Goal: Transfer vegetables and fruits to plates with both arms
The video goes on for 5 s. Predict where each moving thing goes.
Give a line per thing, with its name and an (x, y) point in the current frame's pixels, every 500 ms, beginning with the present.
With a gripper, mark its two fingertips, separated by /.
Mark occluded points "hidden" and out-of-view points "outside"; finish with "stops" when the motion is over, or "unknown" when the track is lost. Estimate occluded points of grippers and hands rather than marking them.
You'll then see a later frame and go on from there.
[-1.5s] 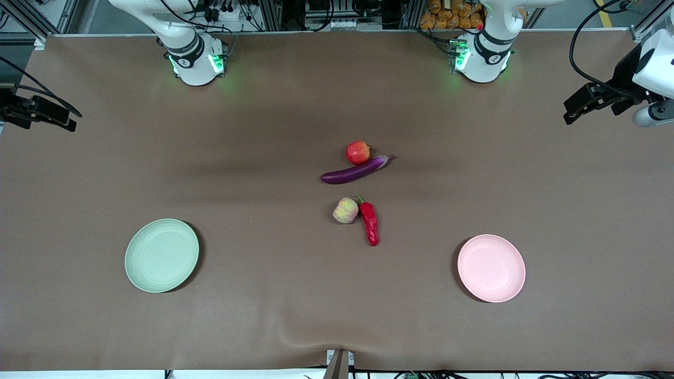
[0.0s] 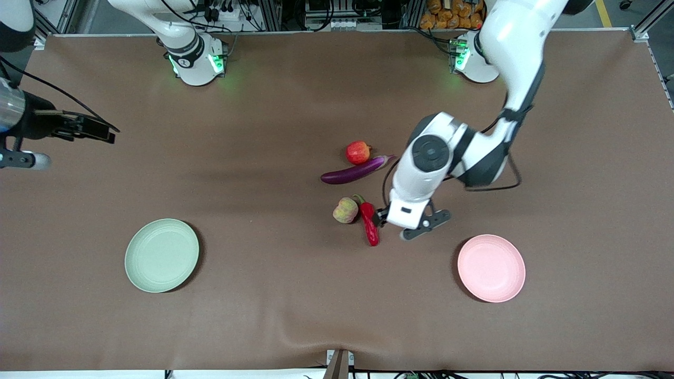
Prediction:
red chili pepper: (370, 222) (369, 223) (368, 223) (392, 225) (451, 231) (498, 238) (516, 246) (513, 254) (507, 259) (507, 260) (512, 262)
red pomegranate: (358, 153) (358, 153) (358, 153) (358, 153) (358, 153) (358, 153) (358, 153) (358, 153) (357, 154) (351, 161) (279, 167)
robot's left gripper: (380, 225)/(407, 211) (363, 235)/(384, 222) (366, 229)/(378, 222) (385, 234)/(393, 230) (454, 238)/(463, 235) (510, 247)/(519, 244) (516, 252)/(526, 251) (507, 261)/(516, 261) (504, 264)/(513, 264) (503, 266)/(512, 266) (509, 269)/(518, 268)
robot's right gripper: (79, 137)/(115, 140) (128, 135)/(163, 143) (166, 132)/(198, 145) (218, 129)/(248, 145) (267, 131)/(294, 147) (328, 135)/(351, 151) (339, 142)/(364, 152) (344, 147)/(368, 156) (343, 150)/(366, 158) (339, 158)/(361, 167) (265, 163)/(293, 173)

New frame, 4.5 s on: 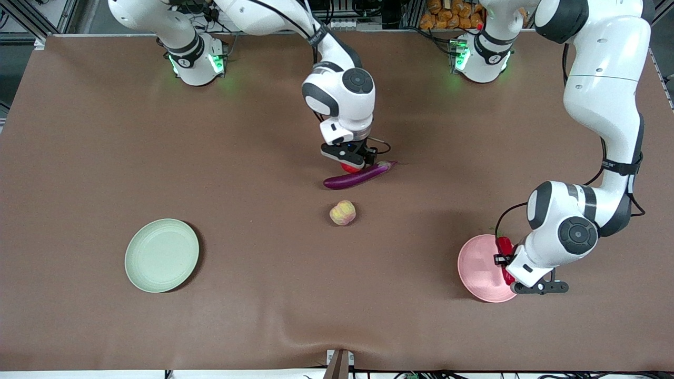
red pomegranate: (353, 161) (283, 166) (190, 202) (156, 226) (148, 240) stops
robot's left gripper: (503, 266)/(512, 265) (509, 269)/(519, 268) (507, 269)/(518, 268) (497, 272)/(528, 271) (481, 255)/(515, 250) (469, 234)/(505, 228) (487, 216)/(526, 208) (480, 211)/(519, 204) (476, 208)/(515, 202) (465, 203)/(503, 197) (445, 196)/(481, 189)
robot's right gripper: (339, 158)/(362, 166) (269, 161)/(296, 172) (168, 201)/(194, 212) (142, 226)/(167, 232) (132, 245)/(157, 248) (130, 243)/(158, 246) (151, 226)/(178, 231) (230, 206)/(255, 224) (301, 202)/(320, 224) (327, 200)/(344, 221) (334, 205)/(350, 224)

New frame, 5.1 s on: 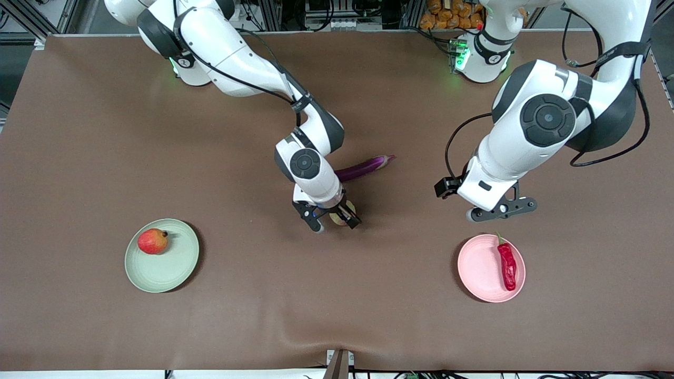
purple eggplant: (356, 169) (356, 169) (356, 169) (356, 169) (356, 169) (356, 169) (354, 174) (390, 196) (429, 220) (458, 240) (487, 260)
yellow-green peach: (343, 213) (329, 218) (254, 223) (191, 233) (177, 256) (169, 272) stops
robot's left gripper: (443, 196)/(479, 188) (420, 191)/(452, 182) (380, 170)/(411, 164) (351, 150)/(378, 156) (352, 165)/(373, 181) (347, 163)/(365, 182) (351, 166)/(361, 178) (378, 189)/(389, 194) (454, 235)/(465, 232) (481, 257)/(491, 252) (480, 261)/(490, 257)
robot's right gripper: (335, 205)/(352, 223) (327, 211)/(340, 226) (246, 205)/(263, 221) (179, 228)/(199, 240) (159, 263)/(178, 269) (155, 265)/(180, 272) (148, 247)/(176, 253) (129, 208)/(159, 210) (98, 181)/(130, 181) (78, 157)/(113, 157) (74, 141)/(111, 142)

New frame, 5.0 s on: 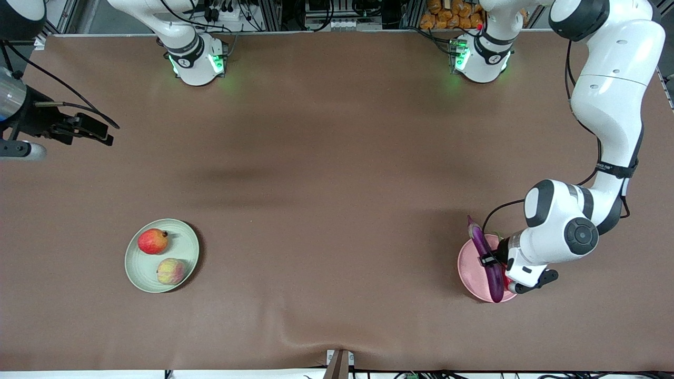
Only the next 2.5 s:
robot's left gripper: (481, 261)/(490, 257) (481, 268)/(506, 258) (546, 263)/(581, 257) (585, 181)/(632, 176) (576, 152)/(622, 145) (583, 136)/(630, 129)
robot's right gripper: (74, 141)/(111, 141) (50, 126)/(90, 127) (42, 122)/(83, 124) stops

